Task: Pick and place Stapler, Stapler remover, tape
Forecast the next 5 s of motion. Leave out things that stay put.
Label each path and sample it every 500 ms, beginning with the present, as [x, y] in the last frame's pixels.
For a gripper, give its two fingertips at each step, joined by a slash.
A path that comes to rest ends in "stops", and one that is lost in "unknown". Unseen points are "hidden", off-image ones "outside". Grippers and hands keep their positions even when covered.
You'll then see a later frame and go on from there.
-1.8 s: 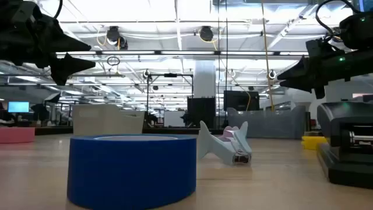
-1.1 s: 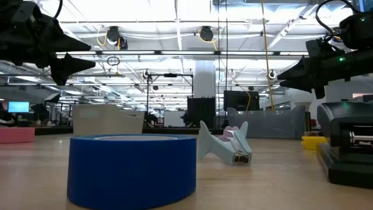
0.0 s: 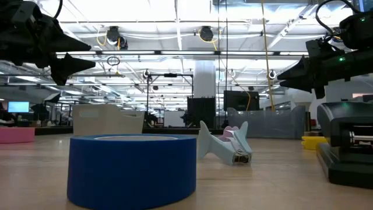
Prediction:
robot's right gripper: [279, 91]/[282, 96] [279, 91]/[282, 96] [279, 90]/[282, 97] [277, 67]/[277, 77] [283, 14]/[281, 25] [321, 30]/[321, 37] outside outside outside outside outside

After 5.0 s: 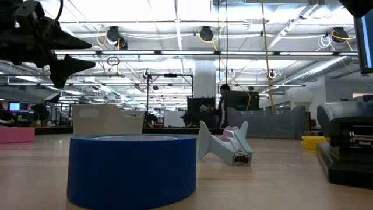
robot's left gripper: [95, 64]/[90, 46] [95, 64]/[90, 46] [95, 64]/[90, 46] [95, 63]/[90, 46] [95, 64]/[90, 46] [95, 64]/[90, 46] [95, 64]/[90, 46] [95, 63]/[90, 46] [95, 63]/[90, 46] [95, 64]/[90, 45] [97, 43]/[90, 21]

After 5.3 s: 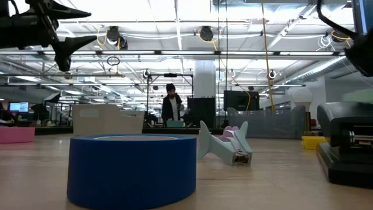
light green stapler: [366, 101] [319, 90] [272, 79] [234, 58] [225, 43] [222, 33] [220, 26] [218, 20] [218, 14] [218, 10] [219, 10]
robot's left gripper: [97, 35]/[90, 13] [111, 23]/[107, 3] [144, 26]/[145, 11] [177, 28]/[182, 15] [192, 30]/[198, 12] [201, 22]/[208, 4] [206, 17]/outside [209, 22]/[214, 0] [213, 8]/outside outside [234, 2]/outside
robot's right gripper: outside [350, 88]/[359, 99] [278, 83]/[283, 93] [231, 65]/[235, 74] [216, 43]/[218, 51] [215, 41]/[217, 50] [213, 33]/[215, 43] [212, 27]/[213, 38] [210, 21]/[210, 32] [209, 17]/[209, 29] [210, 17]/[211, 29]

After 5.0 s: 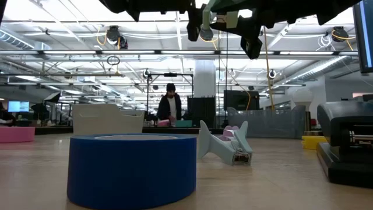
light green stapler: [219, 10] [216, 10] [214, 10] [216, 7] [203, 5] [183, 4] hidden hidden hidden [143, 60] [132, 77]
robot's left gripper: [234, 2]/outside [230, 3]/outside [221, 10]/outside outside [218, 6]/outside outside outside outside [194, 1]/outside [156, 58]/[160, 51] [131, 86]/[136, 80]
robot's right gripper: [210, 17]/[211, 29] [214, 11]/[213, 28] [217, 20]/[216, 37] [209, 9]/[208, 30] [218, 19]/[217, 43] [216, 2]/[216, 12] outside [213, 6]/[213, 6] [228, 46]/[228, 46] [238, 44]/[238, 44] [235, 39]/[235, 39]

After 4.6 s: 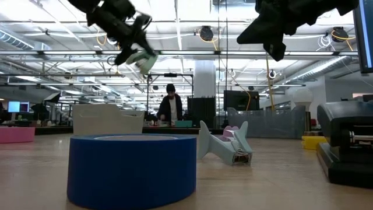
light green stapler: [143, 60] [130, 81] [117, 102] [120, 111] hidden hidden hidden hidden hidden hidden hidden
robot's left gripper: [148, 65]/[152, 59] [131, 89]/[135, 83] [126, 104]/[130, 98] [129, 115]/[134, 109] [129, 119]/[134, 113] [129, 120]/[135, 115] [113, 120]/[118, 117] [104, 117]/[110, 113] [102, 117]/[108, 113] [103, 115]/[110, 111] [100, 119]/[108, 113]
robot's right gripper: [238, 42]/[238, 42] [234, 38]/[234, 38] [230, 28]/[230, 28] stops

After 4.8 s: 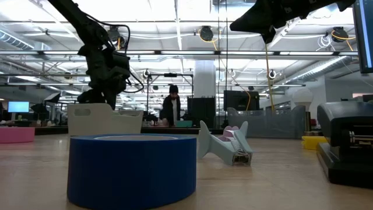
robot's left gripper: [103, 115]/[111, 110] [105, 119]/[113, 113] [111, 119]/[119, 113] [114, 117]/[119, 114] [116, 118]/[117, 117] [124, 86]/[124, 86] [98, 48]/[98, 47] [96, 39]/[97, 39] [93, 57]/[94, 56] [90, 55]/[91, 52] [82, 55]/[83, 53]
robot's right gripper: [230, 29]/[230, 29] [230, 30]/[230, 30] [230, 30]/[230, 30] [230, 30]/[230, 30] [230, 30]/[230, 30] [230, 30]/[230, 30] [248, 20]/[248, 20] [277, 21]/[277, 21] [290, 25]/[290, 25] [290, 36]/[290, 36] [290, 36]/[290, 36]

